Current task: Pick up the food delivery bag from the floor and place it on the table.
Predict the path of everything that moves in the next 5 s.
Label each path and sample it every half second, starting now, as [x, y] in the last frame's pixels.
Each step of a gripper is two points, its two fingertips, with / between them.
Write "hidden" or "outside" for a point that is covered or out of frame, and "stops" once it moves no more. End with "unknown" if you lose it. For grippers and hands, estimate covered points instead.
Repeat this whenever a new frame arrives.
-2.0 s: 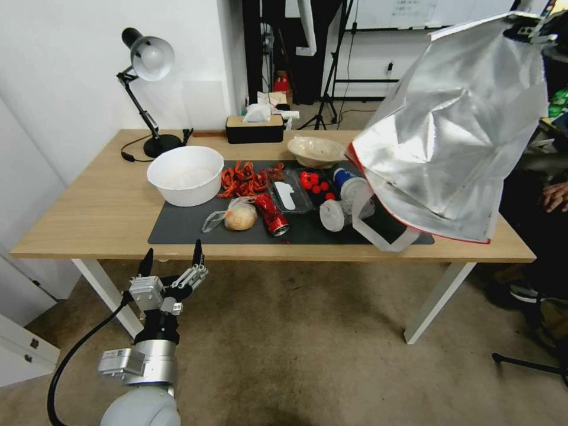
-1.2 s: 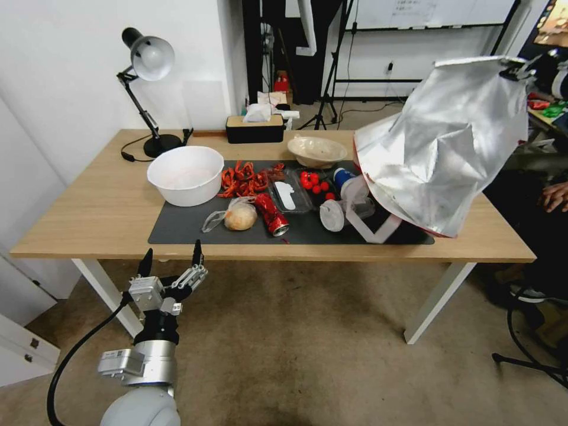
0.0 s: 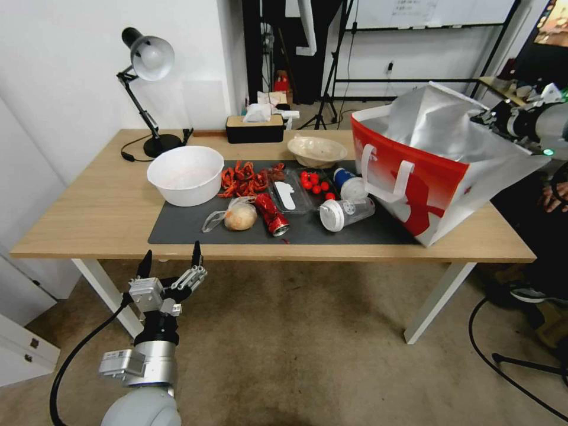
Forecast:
red and white food delivery bag: [441, 162] [444, 165] [447, 164] [450, 160] [454, 155] [458, 152] [461, 152] [464, 151] [466, 151] [462, 157] [460, 159]
robot's right gripper: [474, 118]/[474, 118] [469, 126]/[469, 126] [480, 126]/[480, 126] [492, 125]/[492, 125] [497, 125]/[497, 124] [505, 119]/[505, 118] [508, 121]/[508, 121] [511, 121]/[511, 121] [512, 124]/[512, 124] [514, 131]/[494, 118] [519, 135]/[484, 112]

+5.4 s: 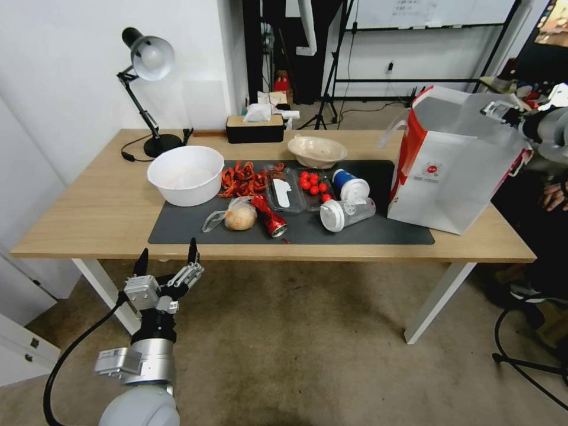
robot's left gripper: [149, 248]/[194, 239] [150, 248]/[195, 238] [151, 248]/[196, 238] [149, 247]/[194, 237] [142, 247]/[188, 236] [139, 247]/[186, 236] [141, 243]/[188, 234] [145, 242]/[193, 233] [151, 245]/[199, 238] [156, 257]/[204, 252] [154, 264]/[202, 258]
robot's right gripper: [522, 130]/[484, 108] [531, 128]/[488, 110] [537, 117]/[490, 103] [548, 79]/[491, 73] [528, 66]/[471, 61] [498, 91]/[438, 93] [475, 130]/[415, 133] [462, 180]/[402, 180] [449, 222]/[392, 219] [434, 248]/[381, 243] [425, 262]/[374, 256]

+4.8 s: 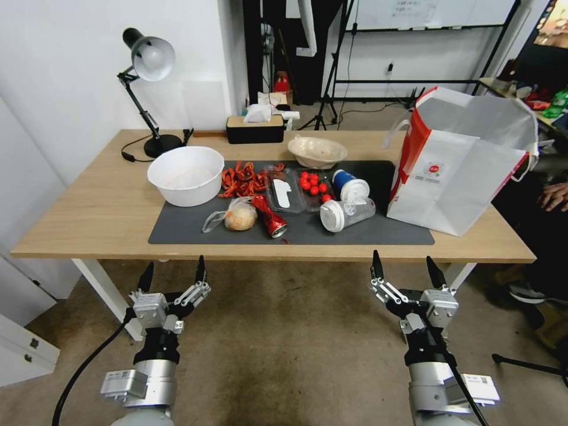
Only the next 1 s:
robot's right gripper: [428, 258]/[377, 252] [424, 264]/[373, 257] [419, 266]/[368, 261]

